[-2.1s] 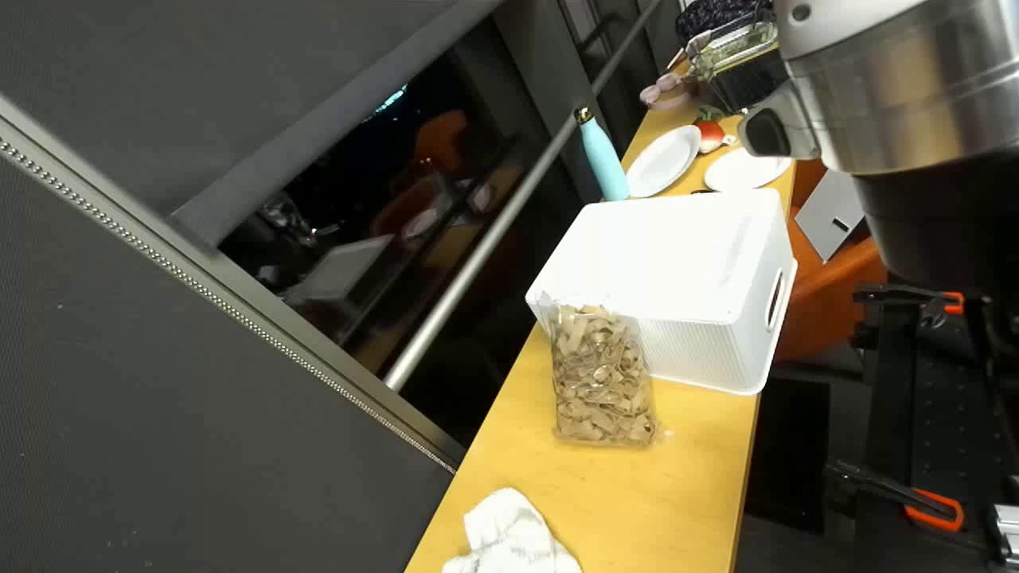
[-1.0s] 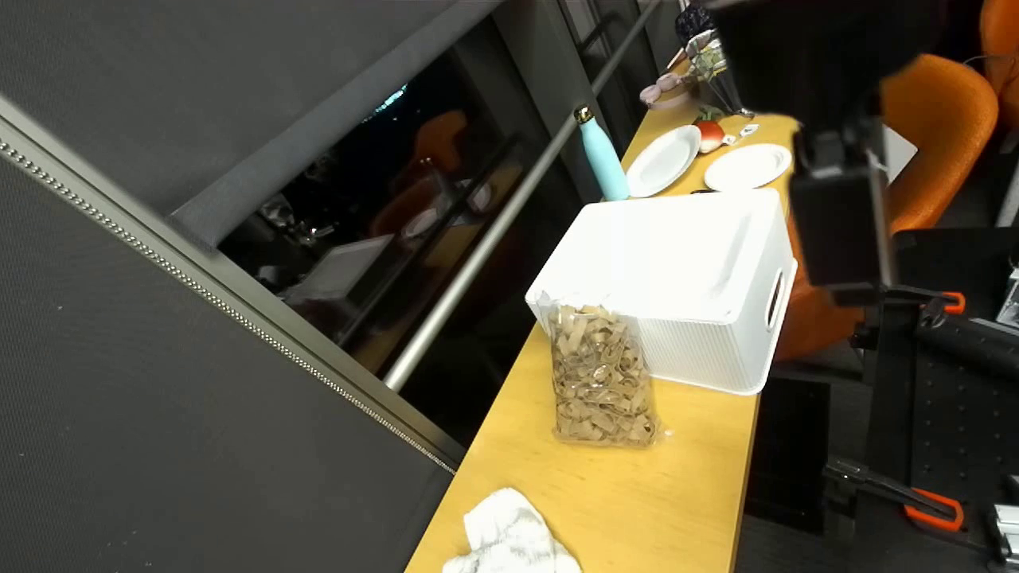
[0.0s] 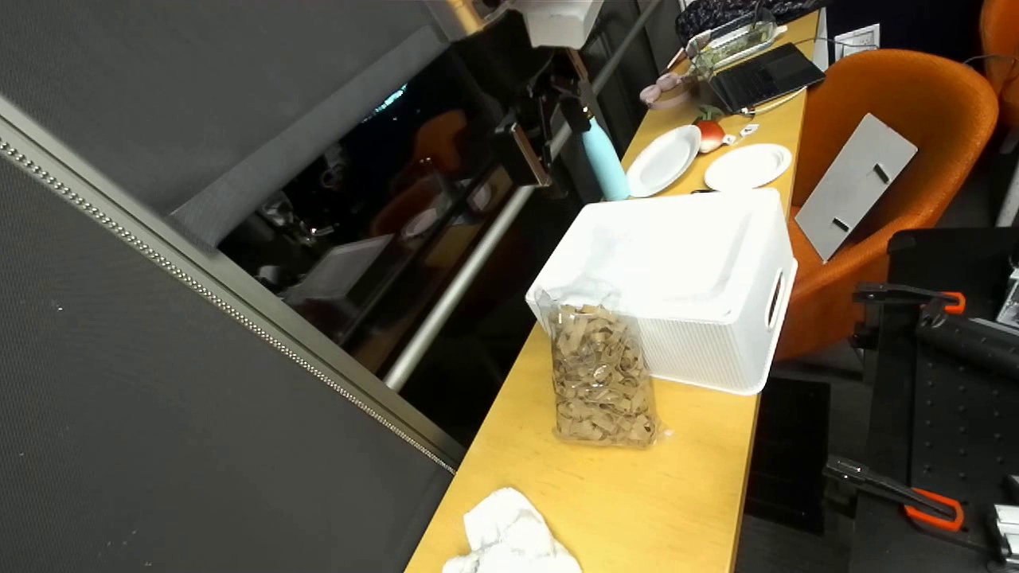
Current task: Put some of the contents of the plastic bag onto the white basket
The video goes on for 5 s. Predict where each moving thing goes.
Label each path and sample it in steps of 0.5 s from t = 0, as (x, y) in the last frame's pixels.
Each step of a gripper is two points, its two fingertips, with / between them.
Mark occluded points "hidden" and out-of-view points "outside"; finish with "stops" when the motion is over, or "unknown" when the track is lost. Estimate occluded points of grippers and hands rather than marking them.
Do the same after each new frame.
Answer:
gripper: (581, 130)/(559, 189) (577, 154)/(559, 205) (583, 216)/(571, 267) (570, 227)/(559, 276) (568, 249)/(559, 298) (583, 243)/(575, 293) (589, 254)/(587, 305) (594, 260)/(592, 296) (604, 259)/(603, 263) (596, 270)/(596, 271) (577, 287)/(577, 288)

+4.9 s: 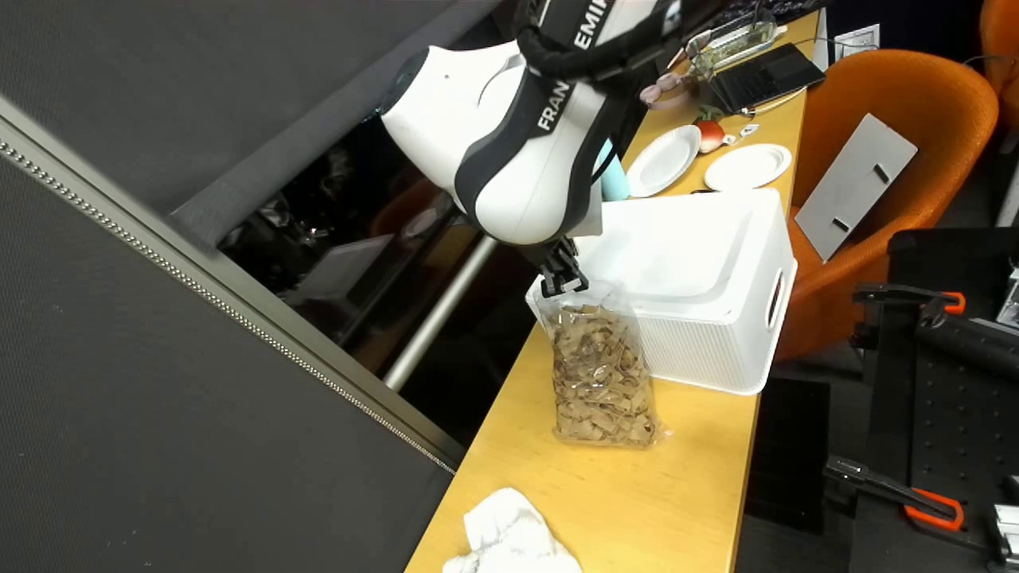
gripper: (581, 284)/(581, 284) (575, 297)/(575, 298) (592, 295)/(592, 296) (591, 317)/(591, 317) (586, 316)/(589, 334) (584, 300)/(591, 339) (582, 303)/(588, 342) (578, 307)/(586, 347) (578, 314)/(587, 354) (583, 314)/(592, 354) (591, 322)/(597, 349)

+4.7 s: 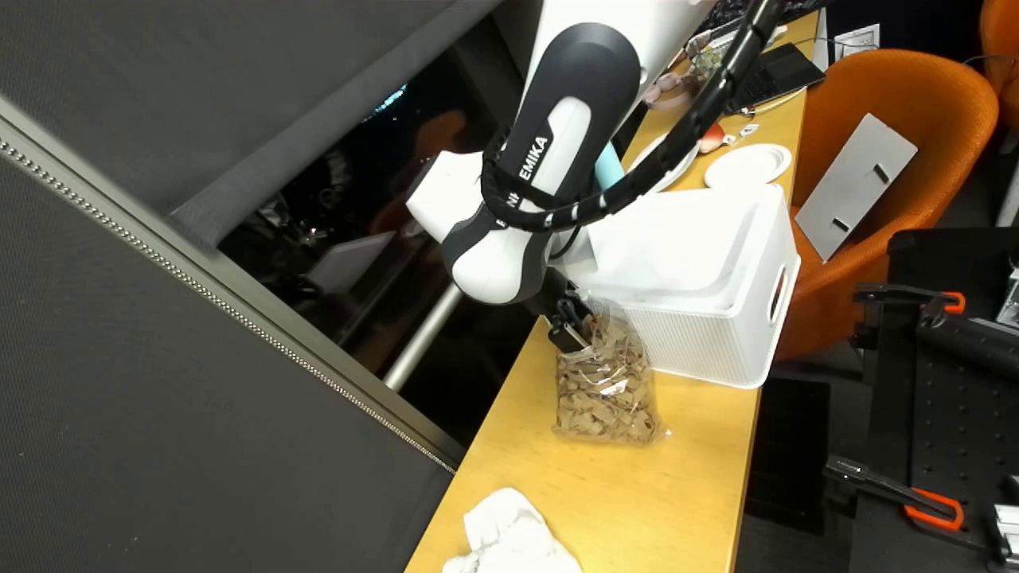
small bunch of tan rubber bands: (596, 331) (594, 331) (586, 322) (583, 296) (596, 239) (613, 205) (622, 221) (631, 238) (637, 248) stops
gripper: (587, 316)/(595, 354) (592, 327)/(595, 343) (586, 330)/(586, 332) (576, 304)/(576, 306) (593, 239)/(593, 241) (613, 207)/(613, 209) (629, 238)/(629, 241) (634, 229)/(632, 254) (606, 235)/(602, 281) (586, 262)/(584, 288) (578, 295)/(578, 295)

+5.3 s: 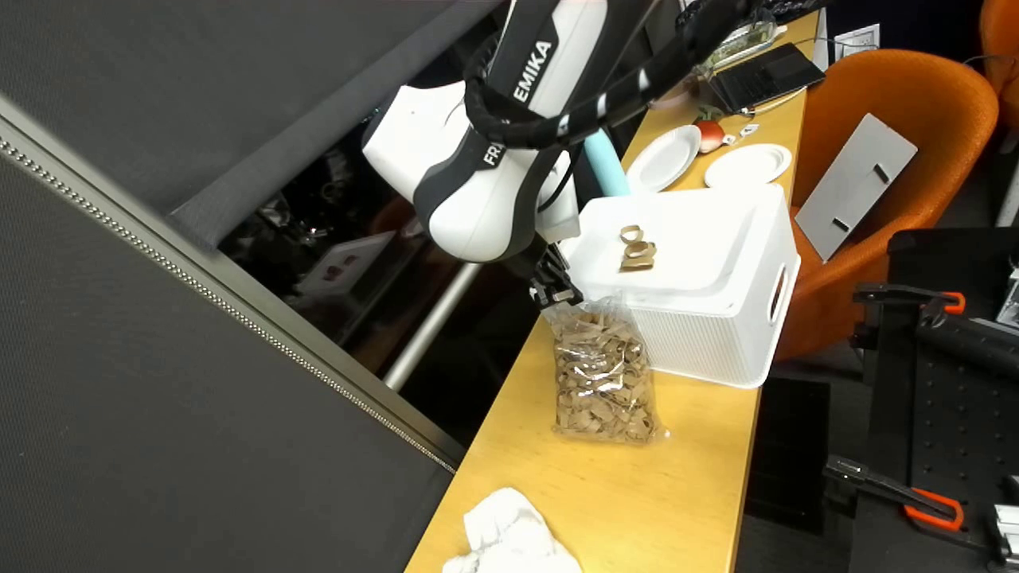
gripper: (577, 297)/(577, 298) (589, 293)/(589, 293) (586, 305)/(586, 305) (581, 318)/(581, 319) (584, 333)/(585, 335) (579, 323)/(591, 345) (577, 322)/(596, 357) (579, 328)/(596, 361) (586, 339)/(594, 354) (584, 350)/(585, 352) (573, 348)/(574, 350)

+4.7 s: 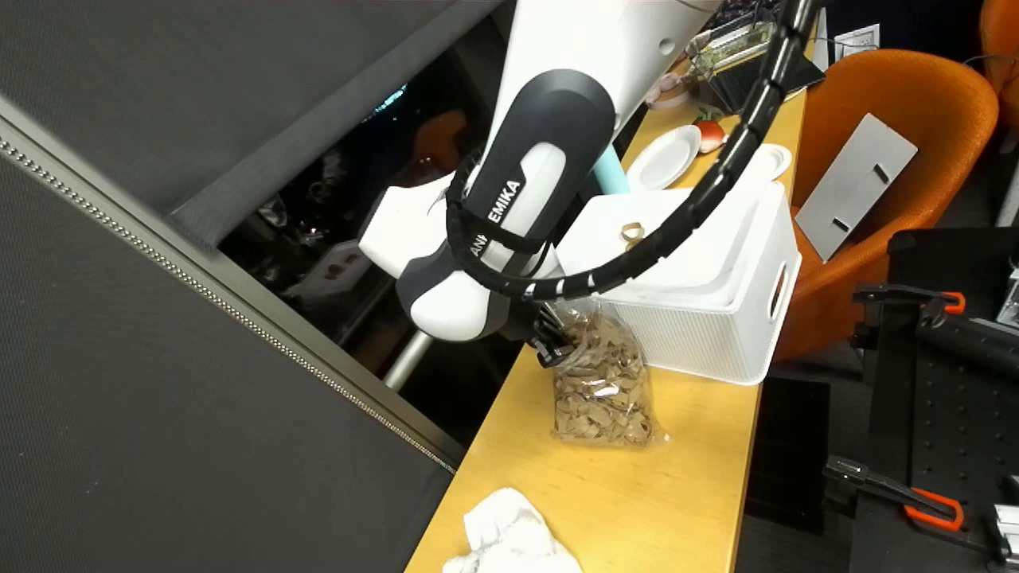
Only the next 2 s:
larger bunch of tan rubber bands: (584, 349) (584, 325) (584, 302) (590, 274) (607, 234)
gripper: (578, 352)/(579, 354) (573, 336)/(574, 338) (576, 306)/(576, 309) (581, 279)/(581, 282) (598, 233)/(599, 236)

